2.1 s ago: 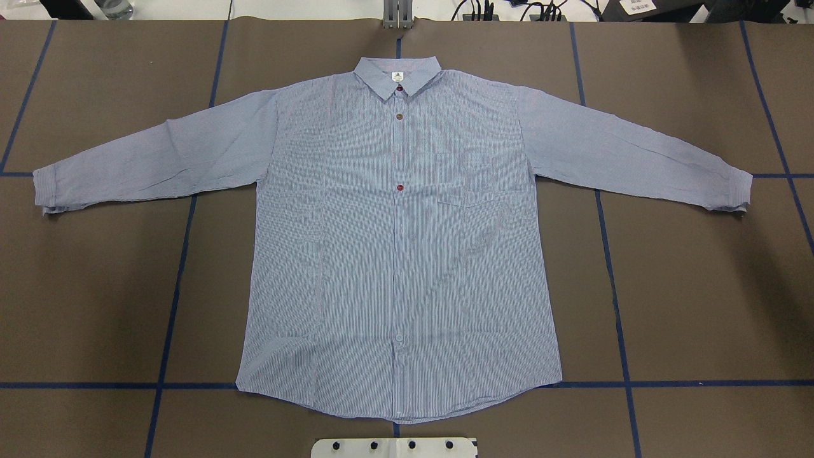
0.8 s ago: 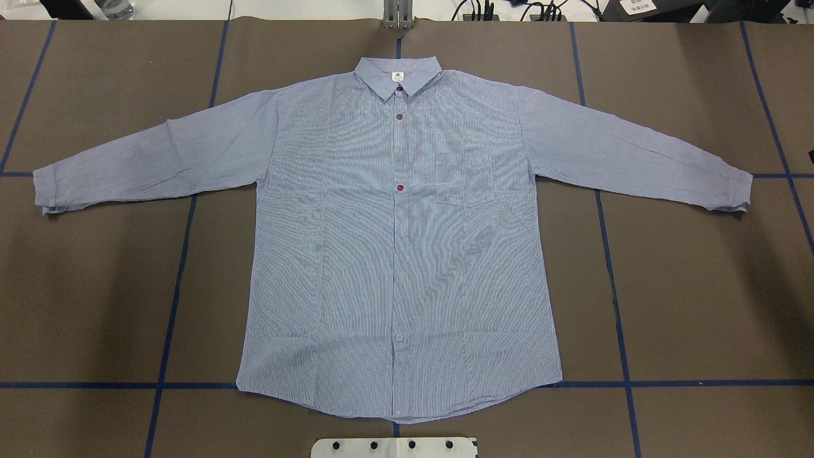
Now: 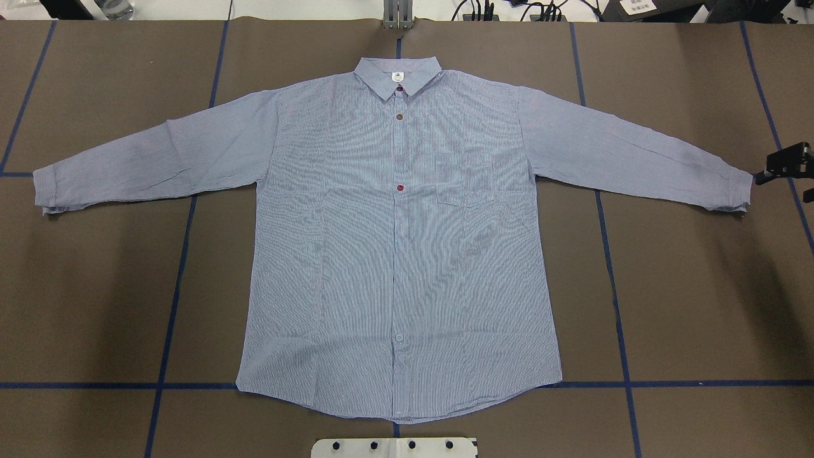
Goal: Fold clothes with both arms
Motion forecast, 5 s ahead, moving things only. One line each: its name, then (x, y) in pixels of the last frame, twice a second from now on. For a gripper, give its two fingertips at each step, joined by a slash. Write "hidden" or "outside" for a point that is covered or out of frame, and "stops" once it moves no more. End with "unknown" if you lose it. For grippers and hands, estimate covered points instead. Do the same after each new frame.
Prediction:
blue striped shirt: (397, 230) (397, 230) (397, 230) (397, 230) (393, 231) (388, 231) (381, 233) (373, 235) stops
robot's right gripper: (759, 181)/(803, 197) (734, 192)/(768, 215) (725, 191)/(756, 212) (717, 193)/(744, 212) (719, 198)/(733, 207) (696, 182)/(698, 183) (554, 148)/(556, 149) (431, 128)/(433, 129) (378, 130)/(380, 131) (345, 132)/(370, 145) (340, 125)/(382, 147)

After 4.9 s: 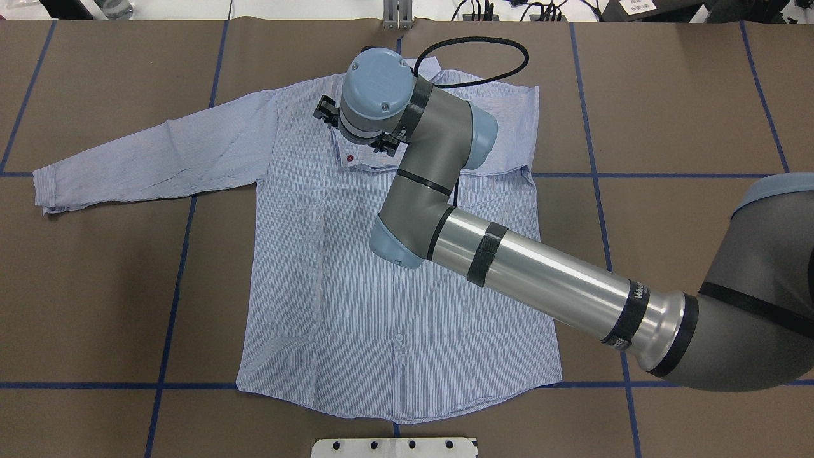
blue striped shirt: (370, 237) (370, 237) (370, 237) (370, 237) (370, 237) (370, 237) (377, 238) (386, 240) (393, 242) (396, 244) (399, 245)
robot's left gripper: outside (6, 120)/(44, 130) (13, 160)/(52, 153) (14, 184)/(48, 172) (30, 199)/(55, 189) (44, 200)/(54, 197) (67, 193)/(67, 193) (168, 113)/(168, 113) (334, 113)/(334, 113) (433, 133)/(434, 132) (467, 146)/(468, 145)
robot's right gripper: (336, 126)/(378, 147) (414, 124)/(454, 148) (482, 128)/(523, 155) (496, 124)/(536, 152) (496, 130)/(536, 157) (491, 135)/(532, 161) (494, 132)/(535, 158) (514, 139)/(556, 162) (530, 146)/(572, 167) (546, 149)/(589, 168) (556, 152)/(599, 170)

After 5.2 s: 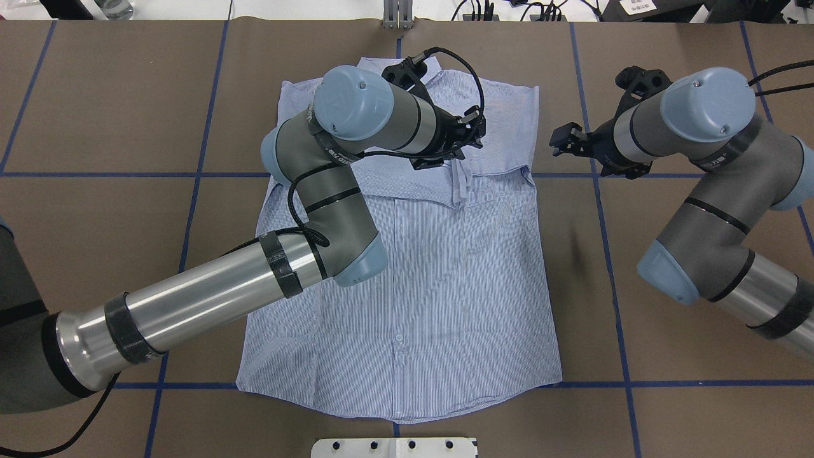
robot's left gripper: (466, 153)/(478, 145) (461, 156)/(502, 128) (403, 153)/(444, 123) (383, 149)/(423, 117) (373, 152)/(413, 120) (362, 156)/(401, 125) (355, 160)/(394, 129) (351, 162)/(389, 131) (334, 171)/(370, 141) (254, 235)/(290, 208) (220, 323)/(254, 299)
robot's right gripper: (556, 152)/(600, 170) (548, 162)/(591, 182) (542, 237)/(582, 268) (551, 316)/(586, 354) (547, 350)/(581, 385) (539, 362)/(570, 393) (541, 365)/(569, 392) (546, 368)/(565, 388) (553, 377)/(554, 378) (553, 375)/(553, 376) (553, 365)/(553, 365)

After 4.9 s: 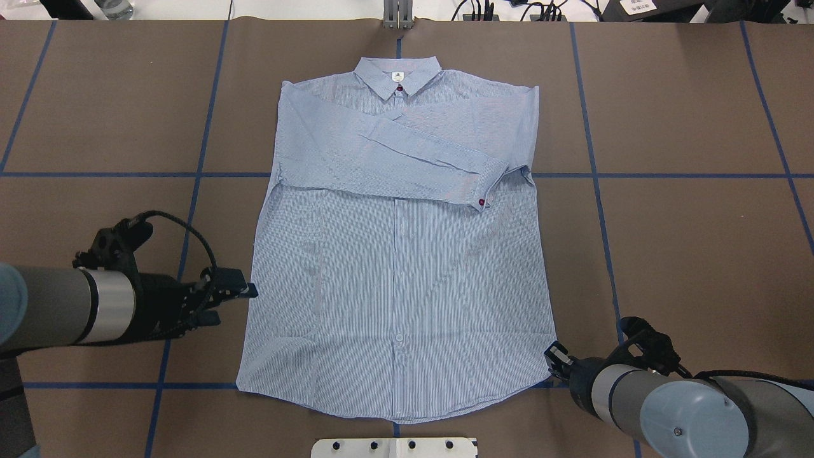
blue striped shirt: (401, 246) (401, 245) (401, 245) (401, 244) (401, 244) (401, 244) (402, 241) (404, 214) (403, 169) (401, 153) (399, 148)
robot's left gripper: (221, 312)/(256, 287) (220, 374)/(253, 353) (235, 384)/(264, 365) (242, 394)/(267, 378) (252, 388)/(254, 387) (250, 388)/(251, 388) (247, 386)/(248, 386) (268, 266)/(269, 266) (266, 136)/(266, 136) (272, 85)/(272, 84) (285, 70)/(285, 70)
robot's right gripper: (553, 368)/(553, 368) (557, 358)/(557, 358) (560, 357)/(560, 357) (560, 355)/(561, 355) (560, 355)/(560, 355) (562, 356)/(562, 356) (570, 342)/(570, 343) (579, 269)/(579, 269) (570, 155)/(571, 156) (550, 87)/(550, 87) (538, 66)/(538, 67)

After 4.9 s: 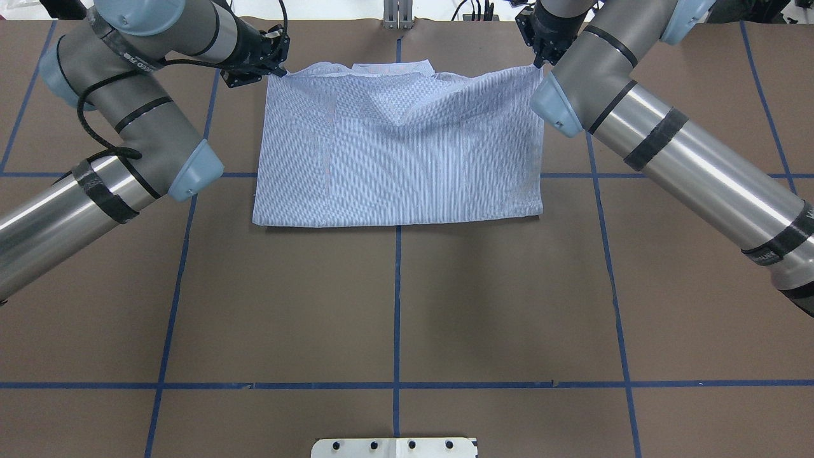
blue striped shirt: (399, 148) (399, 148) (399, 149) (399, 150) (399, 150) (399, 150) (399, 150) (401, 151) (409, 159) (431, 211) (460, 283)
robot's left gripper: (283, 72)/(283, 72) (284, 70)/(285, 69) (272, 82)/(288, 72) (265, 78)/(285, 65) (261, 81)/(281, 68) (261, 81)/(281, 68) (261, 81)/(281, 68) (261, 81)/(281, 68) (261, 80)/(280, 67) (261, 86)/(281, 73) (267, 107)/(287, 94)
robot's right gripper: (539, 66)/(539, 66) (534, 85)/(534, 85) (528, 89)/(533, 91) (523, 79)/(551, 99) (522, 158)/(552, 185) (525, 182)/(551, 209) (527, 192)/(546, 213) (541, 209)/(542, 209) (547, 223)/(547, 223) (542, 319)/(542, 319) (540, 456)/outside

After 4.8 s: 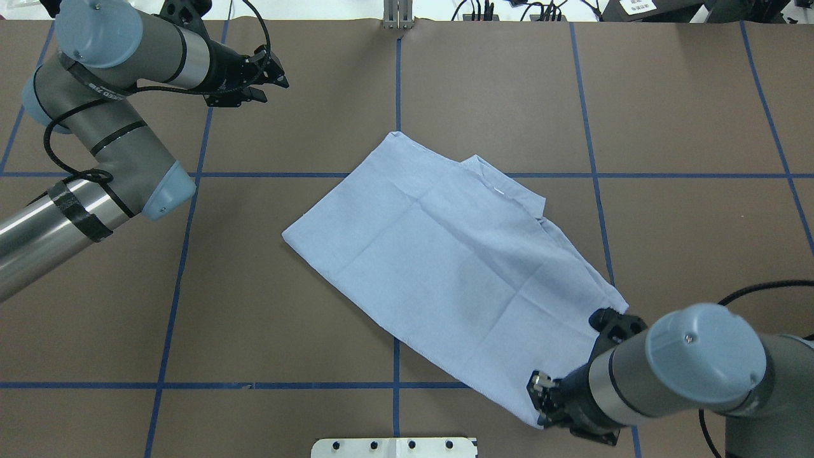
blue striped shirt: (457, 274) (466, 296) (467, 298) (467, 298) (467, 298) (467, 298) (467, 298) (467, 298) (449, 285) (424, 258) (399, 227)
robot's left gripper: (266, 98)/(286, 85) (264, 122)/(286, 107) (270, 199)/(296, 181) (289, 253)/(315, 236) (280, 263)/(303, 247) (288, 267)/(307, 254) (295, 266)/(314, 253) (296, 259)/(310, 250) (291, 212)/(291, 212) (296, 129)/(297, 129) (310, 76)/(311, 76)
robot's right gripper: (542, 413)/(542, 413) (530, 431)/(562, 451) (515, 289)/(559, 327) (517, 219)/(555, 256) (518, 212)/(557, 249) (518, 211)/(556, 249) (518, 212)/(556, 249) (516, 214)/(555, 251) (511, 222)/(550, 258) (511, 227)/(550, 262) (497, 247)/(537, 281)

